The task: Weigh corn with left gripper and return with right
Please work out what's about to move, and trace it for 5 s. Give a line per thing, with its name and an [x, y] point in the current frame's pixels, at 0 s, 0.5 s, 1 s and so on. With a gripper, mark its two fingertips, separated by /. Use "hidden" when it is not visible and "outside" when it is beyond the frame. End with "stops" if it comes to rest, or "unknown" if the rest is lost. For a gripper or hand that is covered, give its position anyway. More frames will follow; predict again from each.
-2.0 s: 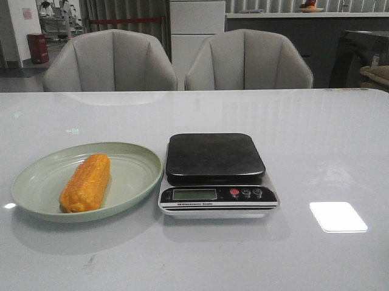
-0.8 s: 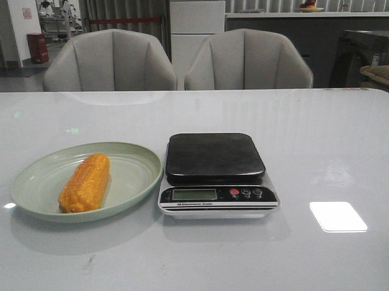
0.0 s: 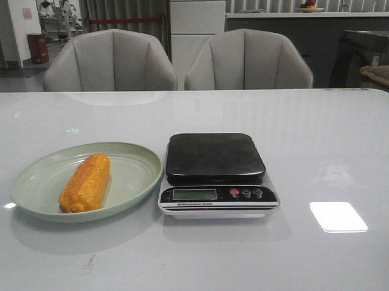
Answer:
orange corn cob: [86, 183] [86, 183] [86, 183] [85, 184] [139, 151] [199, 141] [213, 151] stops
robot's left gripper: outside outside [44, 138]/[94, 142] [74, 198]/[118, 202] [130, 134]/[151, 134] [205, 155]/[228, 155] [198, 141]/[239, 142] [126, 65]/[174, 64] outside outside outside

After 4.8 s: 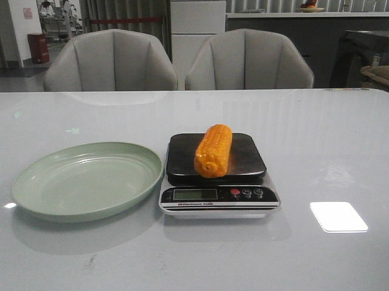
orange corn cob: [213, 151] [213, 151] [213, 151] [214, 151] [215, 151] [192, 142] [132, 116] [100, 168] [92, 181] stops
robot's right gripper: outside outside outside [203, 68]/[253, 82] [194, 150]/[240, 157] [196, 170]/[231, 175] [110, 141]/[148, 148] [64, 187]/[108, 195] [73, 158]/[126, 161] [152, 28]/[207, 33] outside

